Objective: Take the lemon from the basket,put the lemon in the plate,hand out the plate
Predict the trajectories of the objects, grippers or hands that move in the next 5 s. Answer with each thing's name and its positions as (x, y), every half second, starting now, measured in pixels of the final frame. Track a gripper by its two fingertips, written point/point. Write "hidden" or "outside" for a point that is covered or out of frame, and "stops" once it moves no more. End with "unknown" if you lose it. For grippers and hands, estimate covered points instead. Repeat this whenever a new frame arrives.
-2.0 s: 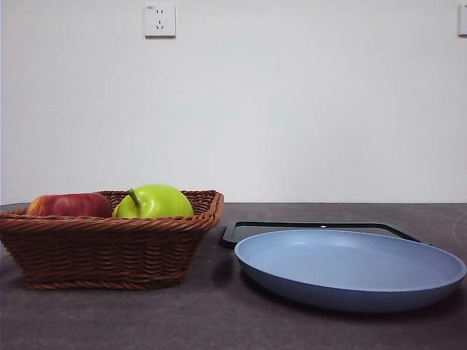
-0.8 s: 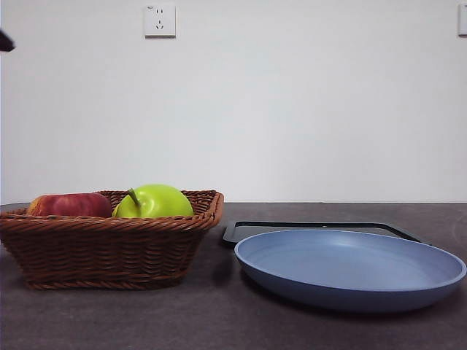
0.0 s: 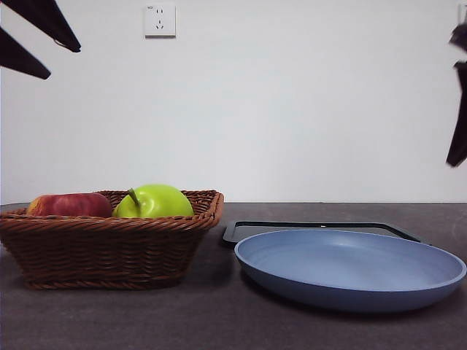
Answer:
yellow lemon: (139, 217) (139, 217) (139, 217) (139, 217) (139, 217) hidden (164, 50) (320, 62) (349, 153) (345, 159) (324, 170)
blue plate: (350, 270) (350, 270) (355, 268) (367, 192) (372, 160) (372, 161) (369, 173) (362, 184) (360, 187) (349, 187) (330, 189)
left gripper: (48, 76)/(79, 50) (50, 78)/(88, 45) (51, 79)/(89, 47) (85, 109)/(129, 93) (128, 191)/(171, 187) (121, 219)/(155, 218) (142, 58)/(194, 55) (293, 79)/(362, 63) (317, 161)/(393, 159) (314, 162)/(391, 152) outside
right gripper: (450, 165)/(466, 179) (414, 248)/(460, 270) (435, 263)/(450, 275) (458, 185)/(463, 197) (466, 150)/(466, 163) (466, 152)/(466, 164) (460, 167)/(466, 178) (457, 178)/(466, 190) (458, 180)/(466, 191) (443, 179)/(455, 189) (403, 182)/(414, 187)

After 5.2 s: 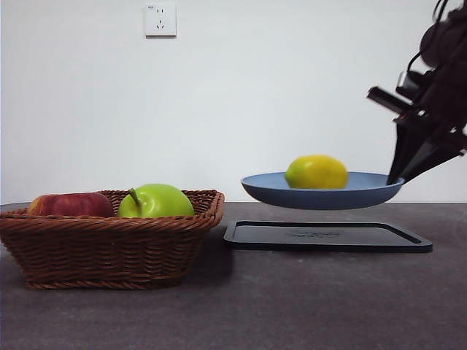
yellow lemon: (316, 174) (306, 211) stops
blue plate: (323, 190) (312, 224) stops
left gripper: outside outside outside outside (68, 24)/(72, 21) (29, 50)/(33, 46) (29, 51)/(33, 47) outside outside outside outside
right gripper: (389, 184)/(398, 186) (372, 221)/(380, 224) (365, 204)/(395, 219) (396, 91)/(404, 93) (408, 48)/(412, 50) (418, 50)/(421, 54) (417, 53)/(420, 58) stops

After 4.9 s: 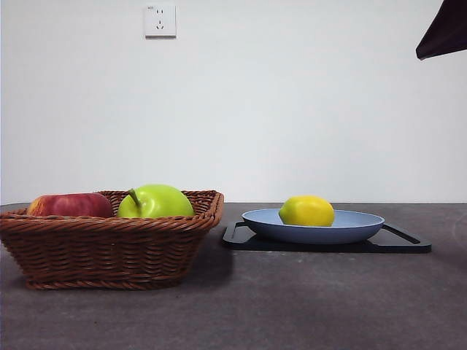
right gripper: (417, 53)/(420, 58) (417, 53)/(420, 58) (428, 40)/(432, 46) outside outside outside outside outside outside outside outside

